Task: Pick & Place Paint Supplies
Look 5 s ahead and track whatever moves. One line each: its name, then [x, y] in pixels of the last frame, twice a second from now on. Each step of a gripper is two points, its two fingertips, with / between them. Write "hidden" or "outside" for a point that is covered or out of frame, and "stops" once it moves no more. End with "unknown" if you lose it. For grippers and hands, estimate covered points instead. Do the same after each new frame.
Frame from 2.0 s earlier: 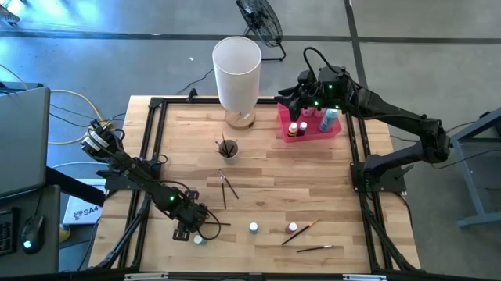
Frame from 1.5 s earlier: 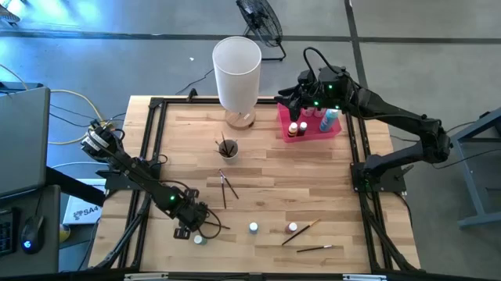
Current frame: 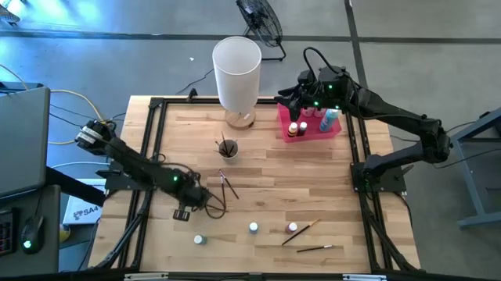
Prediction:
thin black paintbrush: [208, 205] [211, 182] [211, 154] [209, 149] [224, 140] [228, 138] stops
robot's left gripper: [195, 202]/[195, 202] [193, 188]/[193, 188] [197, 169]/[197, 169] [193, 154]/[193, 154] [206, 153]/[206, 153] [208, 153]/[208, 153] stops
robot's right gripper: [275, 98]/[278, 93] [275, 99]/[279, 95] [275, 100]/[279, 95] [270, 129]/[268, 121] [260, 141]/[260, 131] [237, 143]/[237, 136] [236, 140]/[235, 134] [234, 138]/[233, 133] [234, 134]/[233, 132] stops

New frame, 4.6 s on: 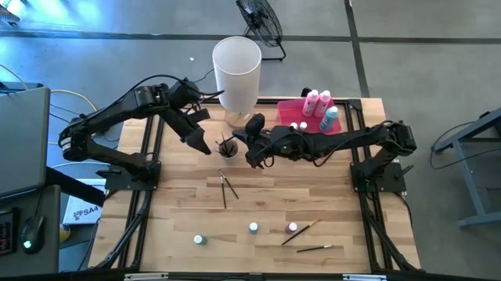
thin black paintbrush: [229, 140] [230, 140] [230, 141] [229, 141] [228, 139] [227, 132] [226, 131] stops
robot's left gripper: [209, 153]/[209, 154] [208, 153]/[209, 155] [207, 156]/[208, 157] [189, 128]/[190, 131] [176, 105]/[176, 111] [191, 112]/[190, 119] [196, 110]/[196, 117] [210, 112]/[208, 120] [216, 112]/[214, 124] [221, 115]/[217, 127] [222, 113]/[219, 124]

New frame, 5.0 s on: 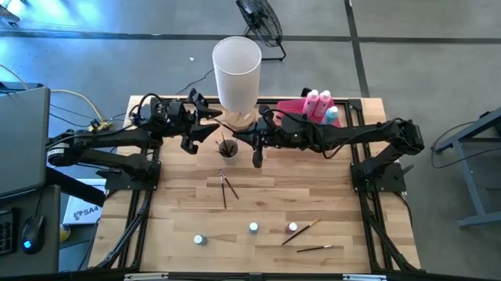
thin black paintbrush: [227, 127] [227, 127] [227, 126] [227, 126] [226, 125] [215, 128] [216, 132] [221, 137] [226, 141] [228, 146] [230, 147]
robot's left gripper: [222, 113]/[219, 124] [221, 115]/[220, 121] [220, 117]/[220, 119] [220, 117]/[220, 119] [219, 115]/[218, 116] [206, 116]/[206, 117] [210, 123]/[210, 124] [215, 126]/[215, 127] [229, 130]/[229, 130] [233, 137]/[234, 137] [232, 139]/[232, 139]
robot's right gripper: [234, 134]/[234, 134] [234, 134]/[234, 134] [234, 134]/[234, 134] [234, 135]/[234, 133] [239, 138]/[241, 126] [263, 129]/[266, 116] [269, 129]/[271, 119] [268, 128]/[270, 121] [268, 126]/[269, 119] stops

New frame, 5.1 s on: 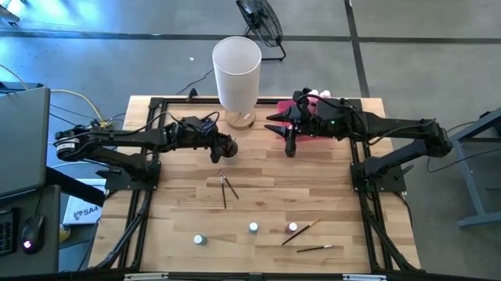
robot's left gripper: [232, 139]/[232, 139] [232, 138]/[232, 140] [235, 132]/[236, 134] [239, 120]/[241, 127] [236, 121]/[237, 127] [204, 125]/[205, 132] [203, 146]/[205, 153] [207, 154]/[209, 160] [213, 158]/[217, 161] [217, 171]/[223, 170] [215, 178]/[222, 176]
robot's right gripper: [266, 125]/[267, 119] [266, 125]/[267, 119] [266, 125]/[267, 119] [265, 127]/[267, 121] [265, 132]/[266, 125] [265, 131]/[266, 125] [265, 133]/[266, 128] [267, 128]/[269, 122] [281, 129]/[281, 122] [301, 112]/[300, 105] [303, 101]/[304, 95]

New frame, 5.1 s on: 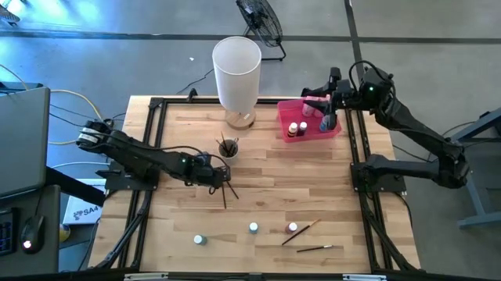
robot's left gripper: [216, 178]/[223, 177] [215, 177]/[222, 177] [226, 181]/[233, 180] [225, 183]/[232, 182] [222, 185]/[229, 184] [225, 177]/[232, 175] [210, 180]/[217, 178] [210, 180]/[216, 178] [212, 181]/[219, 178] [213, 175]/[218, 173] [215, 175]/[218, 175]

